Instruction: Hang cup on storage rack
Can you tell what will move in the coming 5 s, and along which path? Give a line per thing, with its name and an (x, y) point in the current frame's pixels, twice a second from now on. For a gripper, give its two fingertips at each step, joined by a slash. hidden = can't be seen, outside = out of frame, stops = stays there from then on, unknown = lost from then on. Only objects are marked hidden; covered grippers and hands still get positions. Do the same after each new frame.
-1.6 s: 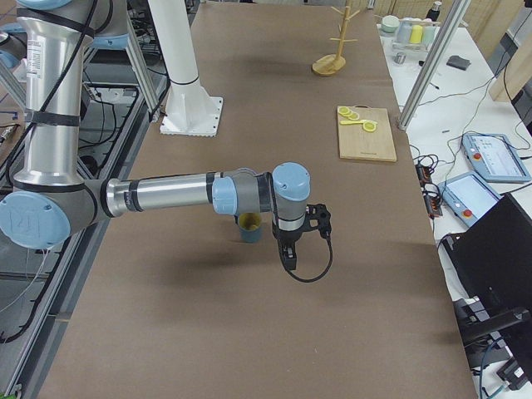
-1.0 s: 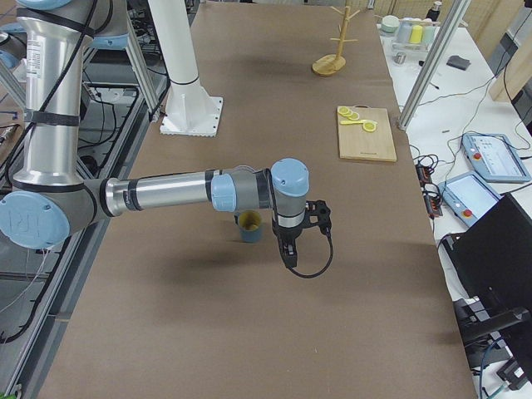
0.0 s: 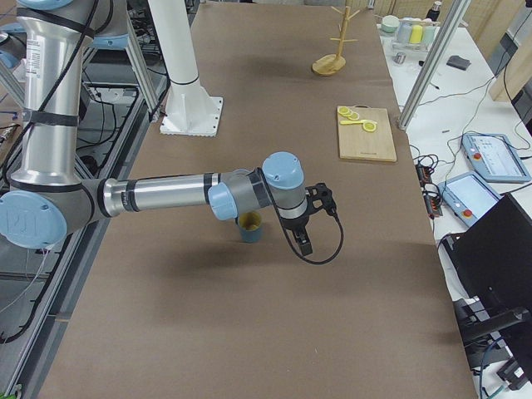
blue cup with yellow interior: (249, 227) (249, 227) (249, 227) (249, 227) (249, 227) (249, 227) (251, 225) (264, 213) (290, 191) (300, 166) (298, 138)
robot's right gripper: (296, 225)/(307, 250) (287, 221)/(295, 246) (261, 211)/(267, 234) (249, 218)/(255, 239) (252, 220)/(258, 239) (254, 226)/(258, 239) (257, 229)/(257, 230) (265, 221)/(266, 222) (294, 198)/(294, 199) (310, 157)/(310, 158) (301, 130)/(300, 131)

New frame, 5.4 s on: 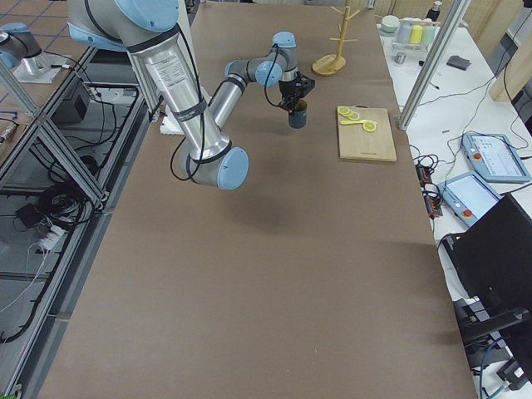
robot's left gripper: outside/(308, 3) outside/(308, 3) outside/(309, 3) outside/(309, 3) outside/(311, 1) outside/(310, 3) (313, 13)/(307, 16) (312, 32)/(306, 36) (314, 54)/(306, 59) (312, 74)/(303, 79) (308, 87)/(299, 93)
robot's right gripper: (292, 115)/(291, 115) (288, 108)/(287, 109) (286, 108)/(284, 110) (290, 103)/(281, 109) (297, 98)/(287, 111) (307, 116)/(301, 131) (318, 148)/(317, 166) (317, 185)/(320, 207) (305, 221)/(309, 247) (285, 242)/(289, 270) (270, 257)/(272, 286)

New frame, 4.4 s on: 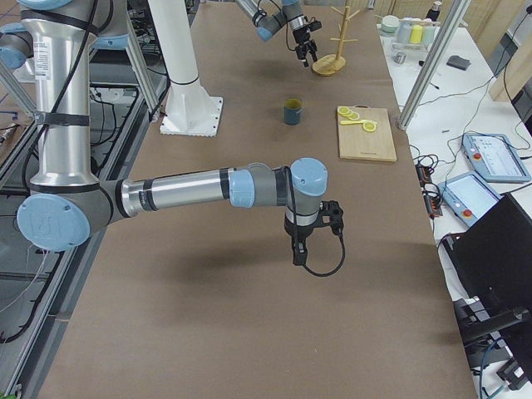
blue cup with yellow interior: (292, 111) (292, 111) (292, 111) (292, 111) (292, 111) (292, 111) (292, 111) (291, 111) (291, 111) (302, 101) (314, 90)
robot's left gripper: (313, 68)/(304, 73) (309, 85)/(300, 90) (306, 91)/(297, 97) (303, 98)/(293, 104) (301, 102)/(291, 108) (300, 105)/(293, 109) (300, 108)/(294, 111) (299, 108)/(295, 111) (297, 108)/(297, 108) (303, 103)/(303, 103) (318, 91)/(318, 91)
robot's right gripper: (289, 238)/(293, 266) (275, 253)/(277, 282) (267, 260)/(268, 289) stops

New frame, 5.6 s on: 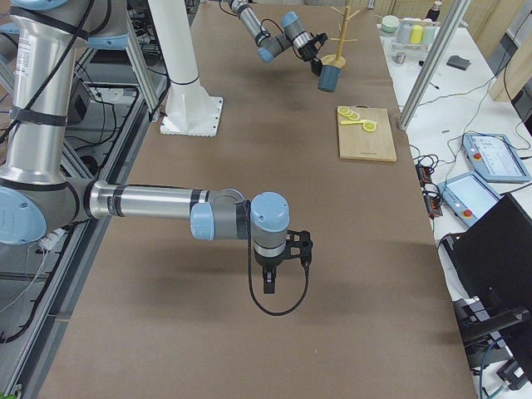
blue cup with yellow interior: (329, 77) (343, 55) (351, 41) (357, 32) (356, 28) (352, 25) (350, 25) (348, 24) stops
robot's left gripper: (324, 85)/(324, 84) (333, 68)/(334, 68) (344, 51)/(345, 50) (347, 44)/(348, 43) (345, 43)/(346, 42) (342, 39)/(343, 38) (341, 38)/(342, 37) (339, 38)/(339, 37) (337, 40)/(338, 39) stops

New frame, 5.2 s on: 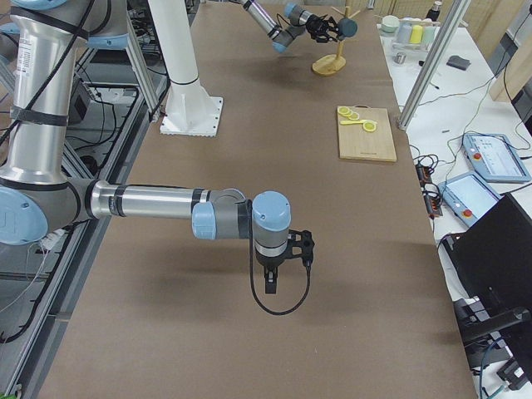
robot's left gripper: (334, 44)/(340, 36) (330, 43)/(340, 28) (327, 36)/(337, 20) (326, 33)/(335, 15) (319, 33)/(325, 14) (312, 33)/(313, 16) (314, 36)/(308, 28) (321, 33)/(311, 35) (326, 24)/(316, 31) (330, 6)/(320, 16) outside/(317, 4)

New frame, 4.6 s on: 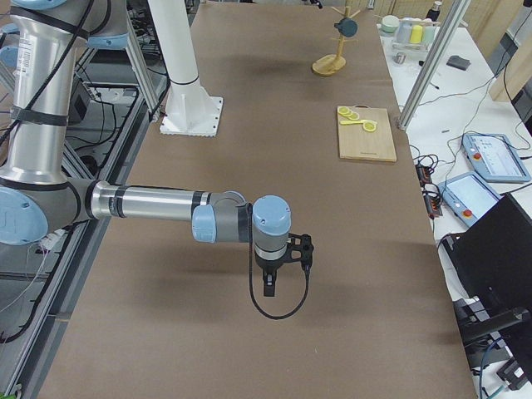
robot's left gripper: (330, 3)/(320, 12) outside/(318, 1) outside outside outside/(305, 0) stops
robot's right gripper: (270, 261)/(270, 290) (271, 261)/(270, 290) (272, 262)/(272, 291) (273, 263)/(272, 292) (274, 263)/(273, 292) (272, 265)/(272, 294) (272, 266)/(271, 295) (271, 267)/(271, 296) (267, 274)/(266, 304) stops

